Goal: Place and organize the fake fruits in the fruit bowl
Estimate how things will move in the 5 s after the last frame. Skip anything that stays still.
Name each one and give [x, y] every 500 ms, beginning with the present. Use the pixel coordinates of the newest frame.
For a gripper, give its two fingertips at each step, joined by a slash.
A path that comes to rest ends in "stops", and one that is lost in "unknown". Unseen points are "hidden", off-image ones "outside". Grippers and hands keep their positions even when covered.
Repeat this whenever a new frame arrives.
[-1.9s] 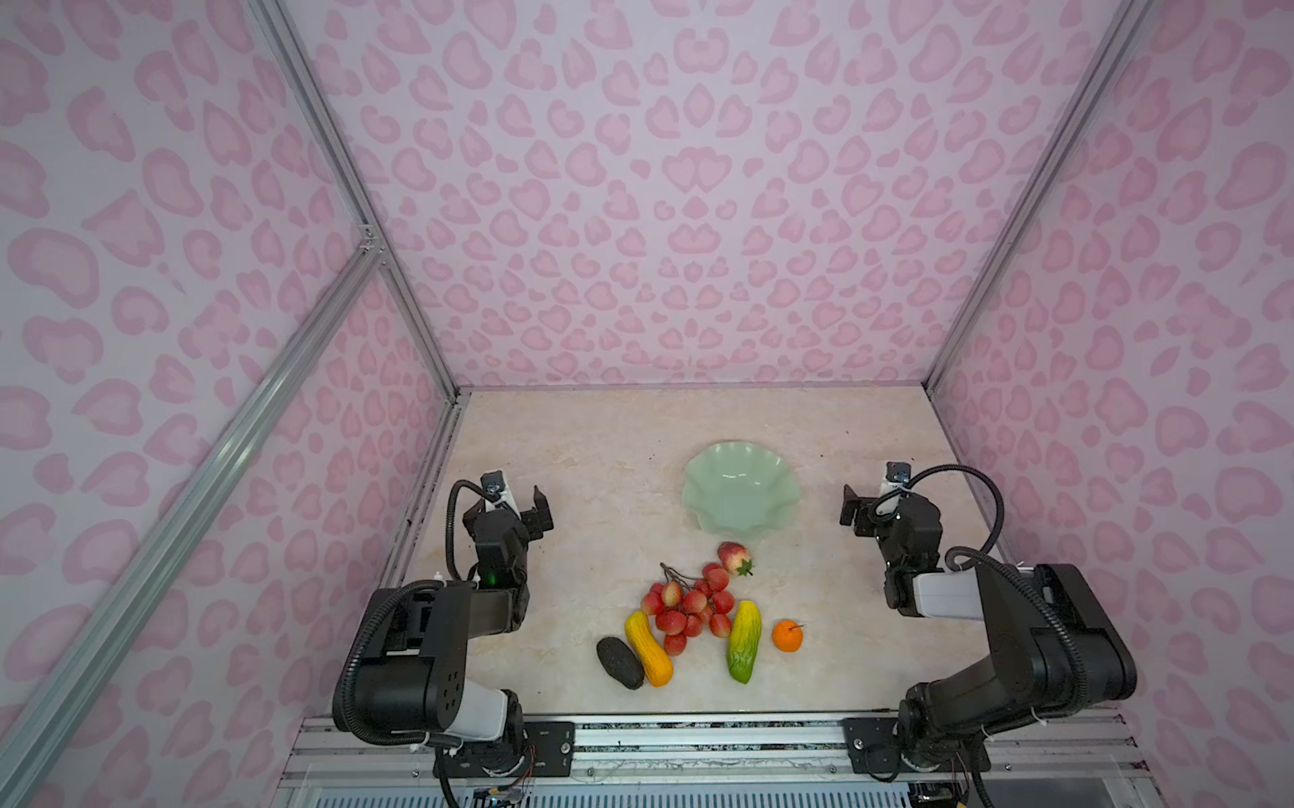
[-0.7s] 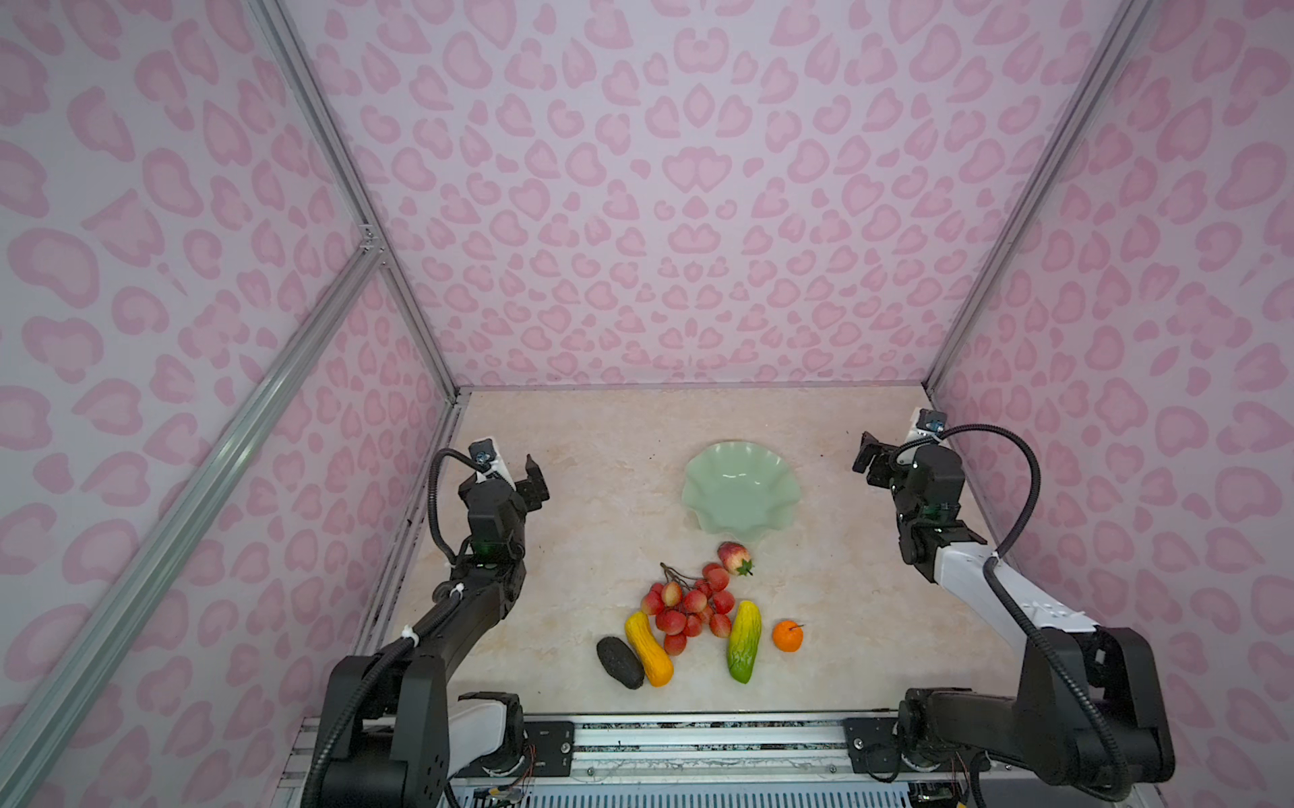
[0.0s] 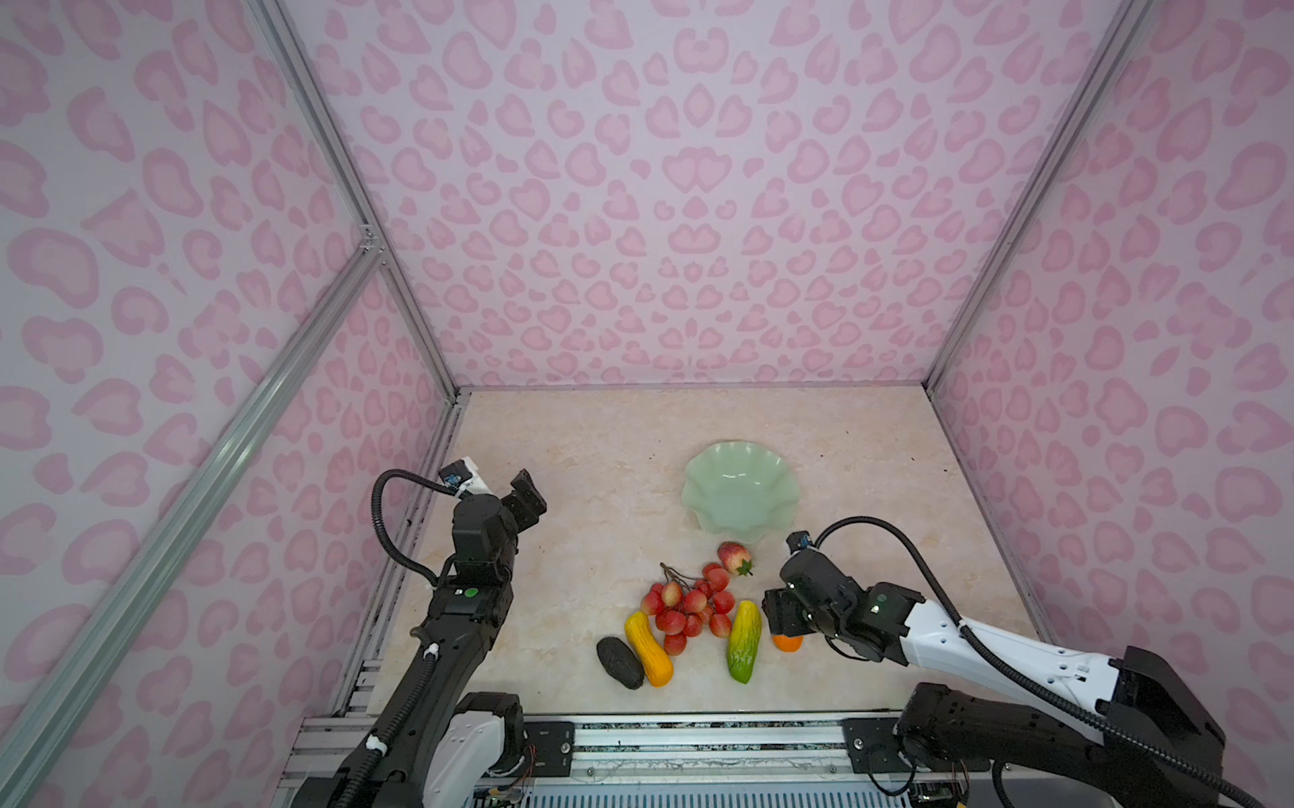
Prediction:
small orange: [786, 634] hidden hidden hidden [738, 487] stops
green-yellow cucumber: [744, 640] [744, 640] [744, 640] [744, 640] [744, 640] [744, 640] [744, 640] [750, 640] [760, 630] [739, 531] [719, 470]
robot's left gripper: [486, 494]/[526, 473] [488, 502]/[527, 480] [498, 510]/[534, 489] [511, 513]/[544, 494] [550, 514]/[581, 501] [672, 536]/[705, 538] [725, 615]/[761, 629] [730, 647]/[764, 661] [746, 646]/[762, 652] [742, 510]/[759, 514] [715, 479]/[730, 480]
robot's right gripper: [765, 604]/[807, 598] [775, 630]/[799, 628] [781, 522]/[804, 522] [731, 486]/[750, 483] [724, 484]/[756, 479] [797, 441]/[847, 449] [834, 485]/[884, 500] [860, 501]/[911, 519] [860, 505]/[910, 524] [861, 497]/[911, 515] [850, 490]/[900, 507]

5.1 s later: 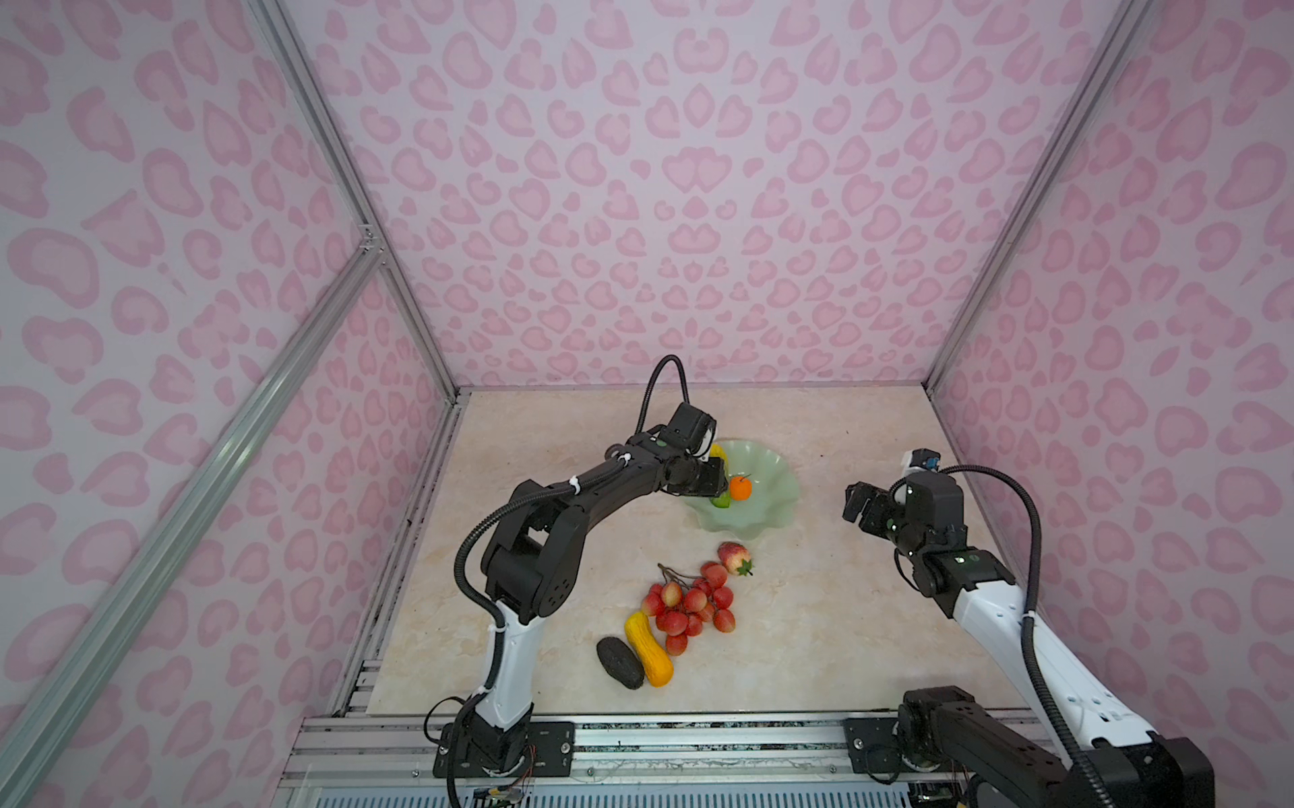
green-yellow cucumber: [718, 475] [730, 505] [730, 505] [730, 505] [730, 505] [730, 505] [730, 505] [730, 505] [748, 501] hidden [748, 501]
yellow squash: [647, 648] [647, 648] [647, 648] [645, 650] [645, 650] [645, 649] [640, 614] [694, 523] [722, 505] hidden [722, 505]
robot's left gripper: [712, 485]/[727, 486] [708, 475]/[737, 476] [579, 432]/[621, 428] [480, 504]/[522, 479] [477, 505]/[520, 479] [477, 505]/[520, 479] [475, 505]/[518, 479] [478, 505]/[521, 479] [479, 506]/[521, 481] [473, 507]/[517, 480] [464, 520]/[508, 491]
robot's right gripper: [849, 489]/[898, 506] [824, 488]/[870, 496] [676, 579]/[708, 559] [636, 639]/[659, 616] [630, 634]/[653, 610] [630, 648]/[648, 626] [627, 629]/[636, 620] [691, 494]/[702, 490] [703, 493]/[729, 481] [615, 624]/[637, 595] [601, 665]/[620, 635]

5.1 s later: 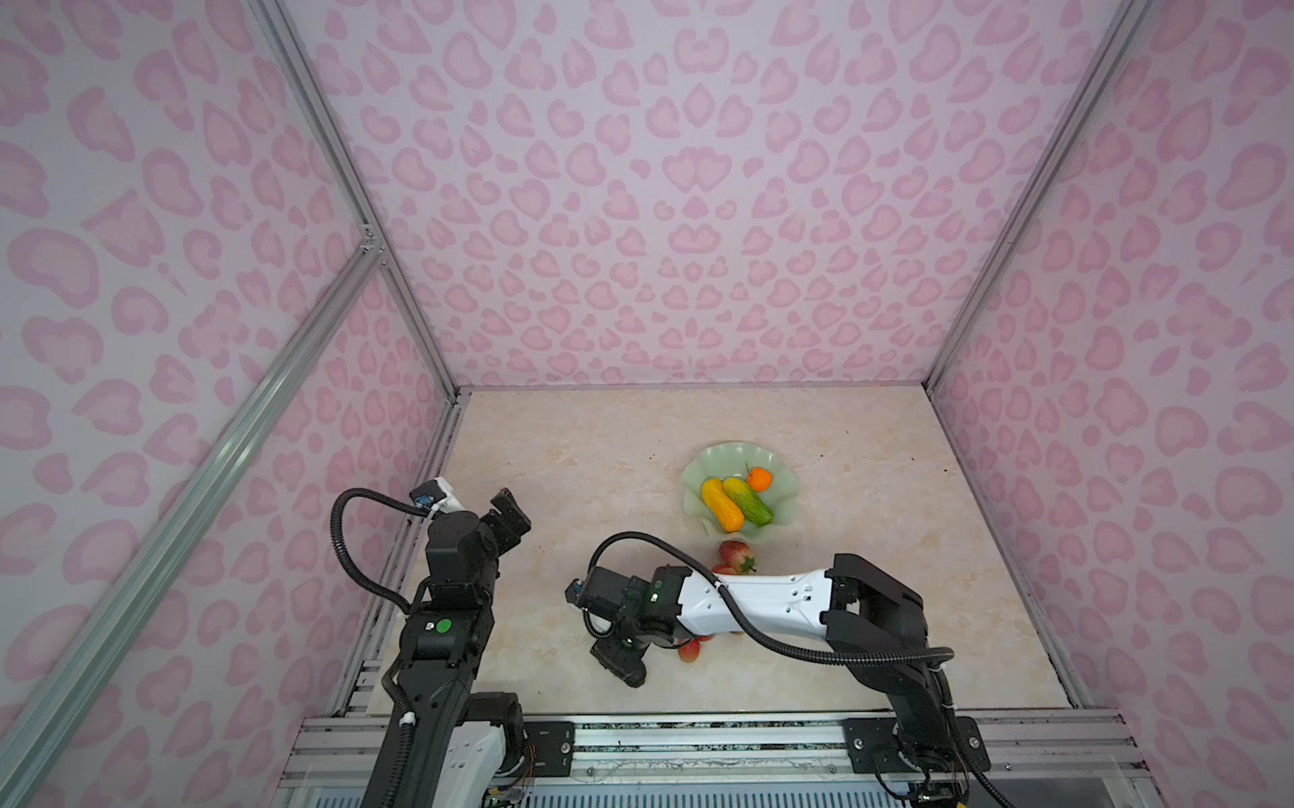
dark avocado: [619, 661] [645, 600] [730, 483] [728, 483] [728, 483] [728, 483] [728, 483] [728, 483] hidden hidden [724, 479]
bunch of red lychees: [696, 610] [696, 610] [696, 610] [696, 610] [698, 610] [699, 611] [691, 601] [708, 533] [739, 487] [748, 488] [752, 493]
robot's left gripper: [463, 520]/[507, 491] [464, 520]/[509, 492] [507, 521]/[543, 498] [609, 541]/[638, 531] [668, 565]/[692, 560] [692, 571]/[699, 569] [699, 555]/[701, 554] [733, 473]/[736, 473] [768, 426]/[771, 426] [750, 427]/[774, 424] [701, 418]/[735, 412]
robot's right gripper: [603, 665]/[622, 636] [632, 587]/[641, 578] [724, 473]/[737, 469] [734, 463]/[776, 454] [781, 487]/[828, 485] [799, 485]/[846, 488] [795, 482]/[842, 485] [812, 480]/[861, 489] [825, 485]/[873, 496] [822, 491]/[871, 502] [767, 531]/[808, 529]

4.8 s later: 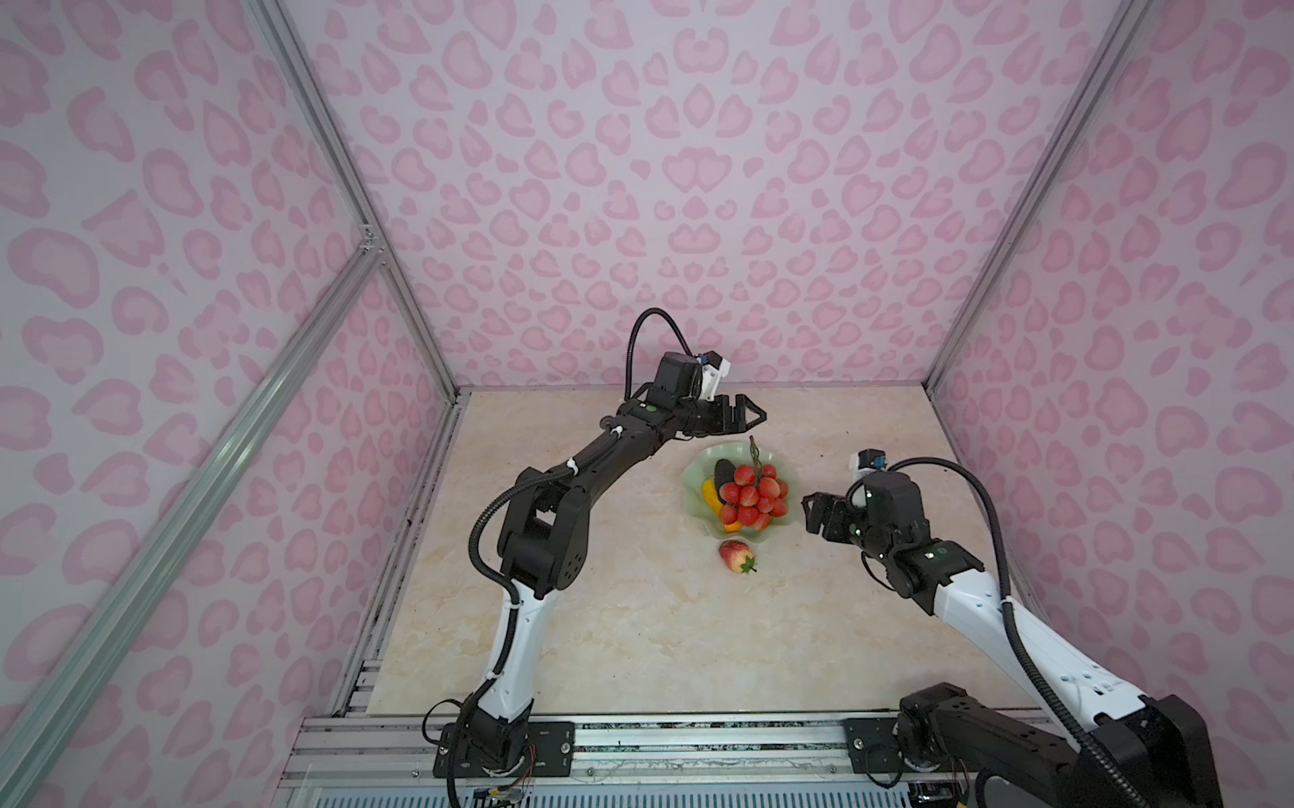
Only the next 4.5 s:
red-yellow strawberry: [738, 555] [738, 555] [731, 552] [724, 546] [708, 524] [698, 501] [698, 494] stops
robot's left gripper: [734, 420]/[765, 416] [648, 425]/[688, 422] [574, 425]/[623, 422] [555, 458]/[604, 450] [546, 463]/[595, 455] [540, 474]/[589, 464] [530, 474]/[580, 463] [496, 488]/[549, 475] [462, 524]/[512, 506] [492, 499]/[540, 491]
robot's right gripper: [803, 501]/[847, 508] [735, 557]/[773, 552] [715, 552]/[744, 547] [716, 557]/[726, 555] [700, 517]/[712, 514] [674, 469]/[686, 467] [678, 467]/[710, 462] [744, 435]/[796, 431] [863, 499]/[919, 509] [853, 493]/[906, 499]

